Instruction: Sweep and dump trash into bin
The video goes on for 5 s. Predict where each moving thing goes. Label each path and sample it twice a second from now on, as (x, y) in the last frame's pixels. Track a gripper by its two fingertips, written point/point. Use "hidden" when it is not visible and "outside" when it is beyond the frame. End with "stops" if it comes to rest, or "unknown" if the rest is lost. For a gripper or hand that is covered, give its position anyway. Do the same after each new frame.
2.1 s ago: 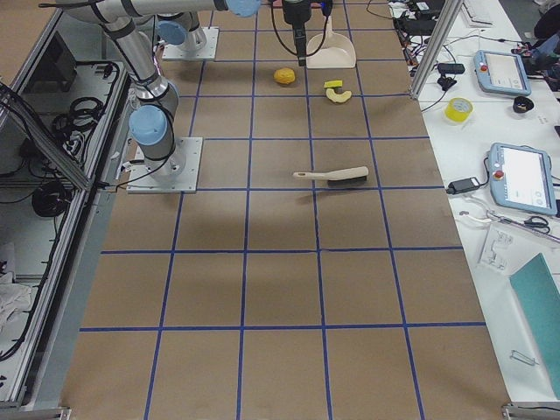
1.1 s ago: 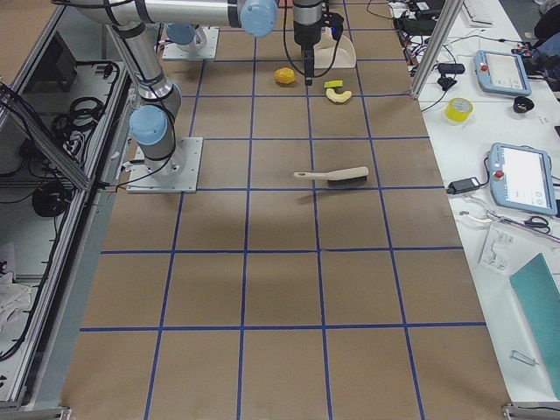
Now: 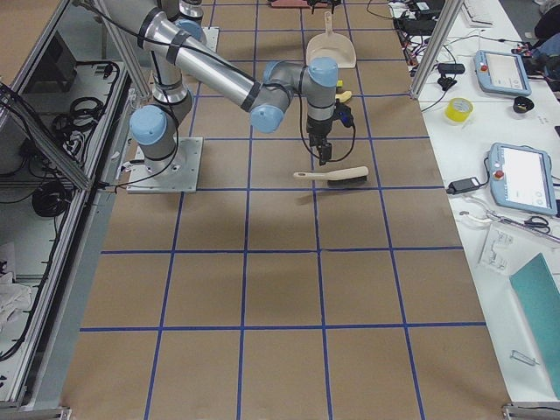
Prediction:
cream hand brush with black bristles: (337, 176) (337, 176) (337, 176) (337, 176) (337, 176) (337, 173) (337, 162) (336, 137) (331, 112) (332, 104) (334, 99)
robot's left gripper: (331, 17)/(313, 17) (336, 20)/(318, 21) (337, 23)/(319, 24) (334, 26)/(318, 26) (332, 26)/(323, 27) stops
robot's right gripper: (313, 148)/(321, 165) (309, 163)/(317, 182) (306, 167)/(314, 185) (306, 170)/(312, 187) (306, 174)/(310, 185) (306, 176)/(308, 182) (310, 160)/(311, 165) (309, 126)/(309, 131) (302, 107)/(303, 112) (306, 100)/(307, 105) (310, 96)/(310, 100)

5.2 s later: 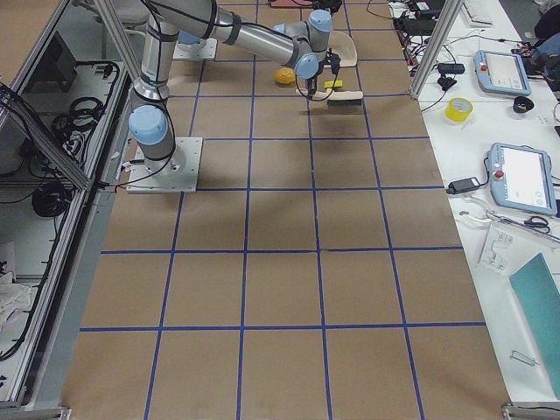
cream hand brush with black bristles: (335, 97) (334, 86) (332, 74) (330, 64) (329, 61) (328, 58) (322, 59) (308, 68) (295, 76) (287, 79) (283, 79)
beige dustpan: (333, 47) (333, 48) (333, 48) (332, 48) (329, 47) (326, 47) (319, 47) (307, 47) (295, 48) (290, 48) (288, 49)
yellow sponge piece: (333, 84) (336, 74) (338, 63) (340, 55) (338, 52) (336, 49) (330, 48) (317, 49) (305, 50) (299, 51) (298, 52)
pale yellow curved peel: (339, 94) (338, 82) (337, 70) (336, 60) (334, 57) (333, 54) (327, 53) (314, 56) (302, 58) (296, 59) (296, 59)
robot's left gripper: (330, 23)/(324, 24) (330, 23)/(323, 24) (329, 25)/(322, 26) (328, 25)/(322, 26) (328, 25)/(322, 26) (326, 23)/(320, 24) (313, 20)/(306, 21) (295, 21)/(289, 21) (289, 21)/(283, 21) stops
robot's right gripper: (309, 94)/(310, 98) (309, 84)/(309, 88) (308, 70)/(307, 74) (305, 59)/(304, 62) (303, 51)/(302, 55) (300, 49)/(299, 52) (304, 50)/(303, 54) (288, 64)/(286, 68) (269, 72)/(267, 76) (259, 70)/(258, 73) (258, 72)/(256, 75)

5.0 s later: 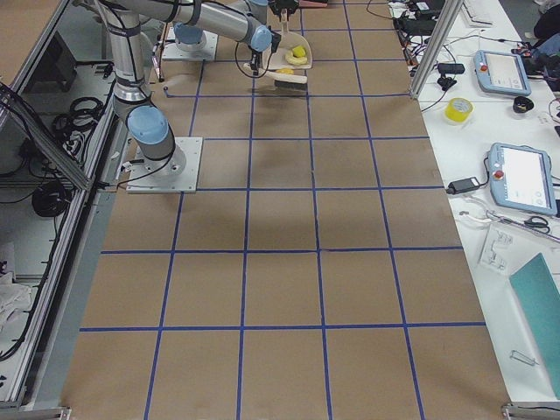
cream hand brush with black bristles: (283, 79) (288, 66) (292, 53) (291, 52) (302, 59) (320, 71) (338, 82) (350, 107) (351, 131) (352, 156) (351, 164)
orange-yellow lump: (284, 75) (291, 61) (297, 47) (300, 43) hidden hidden hidden hidden hidden hidden hidden
robot's left gripper: (287, 23)/(281, 23) (287, 23)/(281, 23) (287, 23)/(281, 23) (288, 21)/(282, 21) (288, 19)/(282, 19) (291, 11)/(285, 11) outside outside outside outside outside
robot's right gripper: (258, 72)/(257, 75) (264, 61)/(262, 65) (269, 46)/(267, 50) (268, 43)/(267, 46) (269, 47)/(268, 51) (284, 54)/(283, 57) (307, 73)/(307, 77) (322, 104)/(322, 109) (325, 138)/(326, 143) (321, 159)/(322, 164) (321, 166)/(322, 171)

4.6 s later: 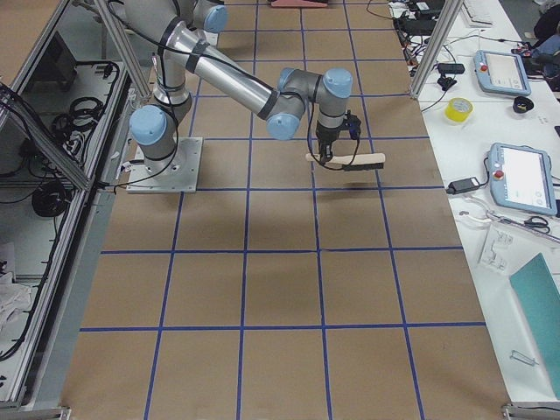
cream hand brush with black bristles: (353, 161) (351, 165) (348, 169) (347, 171) stops
robot's left gripper: outside outside outside outside outside outside outside outside outside (334, 3)/(327, 3) (339, 15)/(333, 15)
robot's right gripper: (321, 161)/(322, 167) (321, 166)/(322, 171) (318, 167)/(319, 172) (317, 168)/(318, 173) (317, 169)/(317, 174) (317, 169)/(317, 175) (319, 162)/(320, 177) (323, 141)/(325, 160) (329, 94)/(331, 113) (326, 71)/(330, 89) (313, 60)/(318, 77)

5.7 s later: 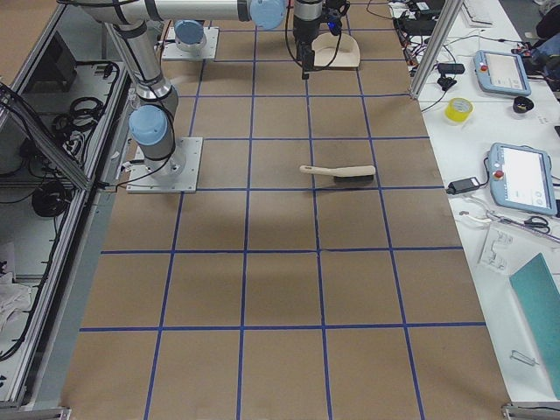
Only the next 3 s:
robot's left gripper: (337, 27)/(331, 27) (337, 26)/(330, 26) (329, 4)/(318, 4) outside outside outside outside

